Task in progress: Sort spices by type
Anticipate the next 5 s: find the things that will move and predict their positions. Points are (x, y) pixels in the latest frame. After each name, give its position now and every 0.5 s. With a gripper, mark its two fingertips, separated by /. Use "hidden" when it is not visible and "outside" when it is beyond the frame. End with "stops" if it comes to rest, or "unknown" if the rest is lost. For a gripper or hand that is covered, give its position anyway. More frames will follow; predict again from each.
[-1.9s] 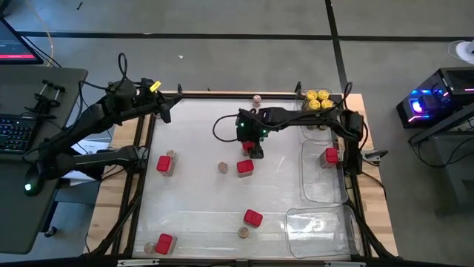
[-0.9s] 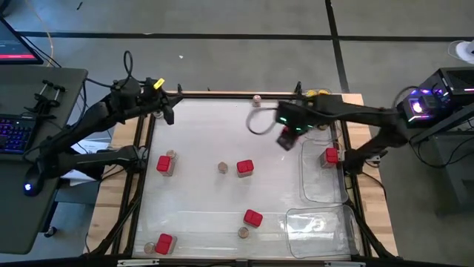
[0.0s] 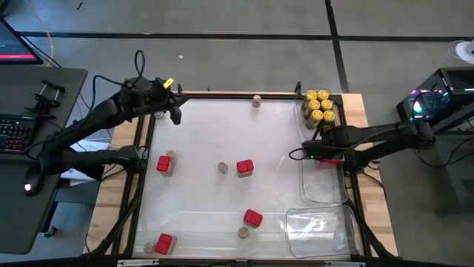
robot's right gripper: (318, 153)/(329, 154) (314, 153)/(327, 154) (311, 153)/(323, 152) (312, 172)/(312, 171) (319, 170)/(319, 170) (322, 164)/(322, 164) (310, 155)/(310, 155) (316, 155)/(316, 155) (316, 154)/(316, 154) (302, 144)/(302, 144) (241, 145)/(242, 137)

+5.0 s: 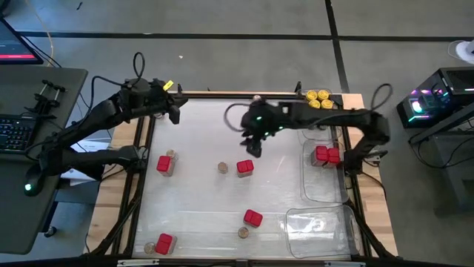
red-lidded spice tin: (245, 168) (245, 168) (245, 169) (244, 169) (259, 155) (297, 152) (314, 157) (312, 157) (310, 157) stops
robot's left gripper: (187, 99)/(187, 99) (188, 108)/(188, 108) (186, 110)/(186, 110) (189, 104)/(189, 104) (203, 93)/(203, 93) (218, 100)/(218, 100) stops
robot's right gripper: (241, 145)/(242, 137) (244, 170)/(240, 153) (248, 177)/(245, 161) (246, 176)/(244, 161) (254, 158)/(255, 148) (304, 144)/(313, 139) (313, 155)/(324, 155) (308, 156)/(319, 156) (307, 155)/(318, 155) (304, 154)/(315, 155) (304, 152)/(316, 154)

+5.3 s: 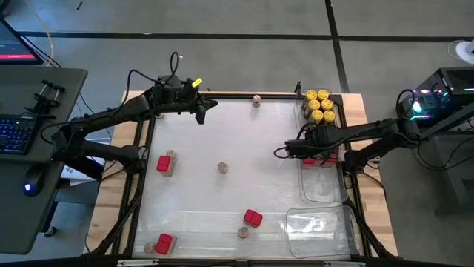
red-lidded spice tin: (166, 165) (166, 165) (166, 165) (166, 165) (166, 165) (166, 165) (166, 165) (167, 165) (167, 165) (193, 162) (222, 153)
robot's left gripper: (217, 103)/(217, 103) (217, 103)/(217, 103) (217, 103)/(217, 103) (217, 103)/(217, 103) (217, 104)/(217, 104) (217, 103)/(217, 103) (210, 131)/(210, 131) (160, 160)/(160, 160) (161, 165)/(161, 165) (177, 165)/(177, 165) (220, 143)/(220, 143)
robot's right gripper: (303, 151)/(317, 153) (306, 160)/(321, 158) (312, 165)/(323, 163) (311, 172)/(312, 172) (310, 163)/(310, 163) (317, 163)/(317, 163) (281, 125)/(281, 125) (265, 122)/(265, 122) (263, 121)/(263, 121) (262, 122)/(262, 122) (259, 124)/(259, 124)

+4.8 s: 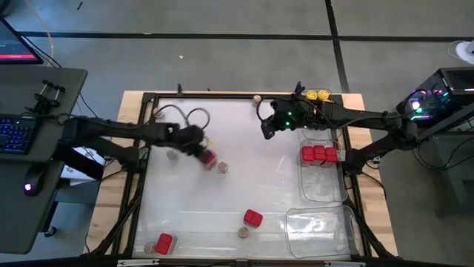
red-lidded spice tin: (208, 159) (242, 142) (251, 152) (251, 152) (251, 152) (250, 153) (251, 154) (263, 154) (304, 158) (315, 164) (326, 170)
robot's left gripper: (203, 155)/(203, 155) (239, 138)/(239, 138) (245, 134)/(245, 134) (213, 110)/(213, 110) (199, 114)/(199, 114) (198, 112)/(198, 112) (198, 111)/(198, 111) (198, 108)/(198, 108) (196, 98)/(196, 98) stops
robot's right gripper: (262, 123)/(262, 123) (258, 128)/(258, 128) (263, 124)/(263, 123) (247, 148)/(248, 137) (247, 155)/(241, 140) (257, 157)/(250, 143) (255, 159)/(250, 147) (259, 154)/(260, 145) (308, 162)/(317, 156) (328, 173)/(339, 172) (327, 173)/(339, 173)

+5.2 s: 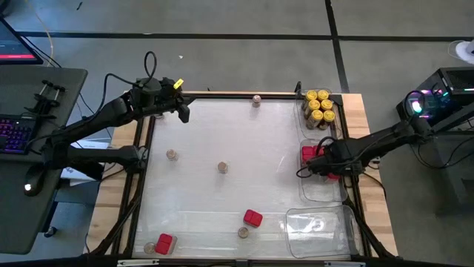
robot's left gripper: (196, 97)/(196, 97) (196, 97)/(196, 97) (195, 97)/(195, 97) (192, 99)/(192, 99) (193, 116)/(193, 116) (193, 117)/(193, 117) (197, 119)/(197, 119) stops
robot's right gripper: (329, 173)/(340, 173) (326, 172)/(342, 172) (323, 167)/(340, 167) (270, 139)/(282, 133) (252, 187)/(251, 180) (244, 204)/(245, 196) (250, 225)/(257, 212) (252, 225)/(257, 211) (251, 227)/(256, 212) (250, 230)/(255, 215) (254, 204)/(258, 194)

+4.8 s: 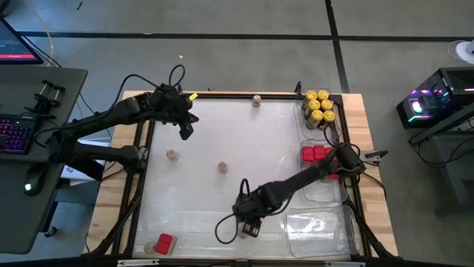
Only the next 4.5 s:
robot's right gripper: (251, 221)/(255, 212) (286, 174)/(293, 166) (318, 176)/(328, 176) (319, 174)/(329, 174) (319, 174)/(329, 175) (318, 173)/(331, 175) (319, 171)/(332, 172) (316, 185)/(317, 185) (322, 186)/(322, 186) (324, 181)/(324, 181)

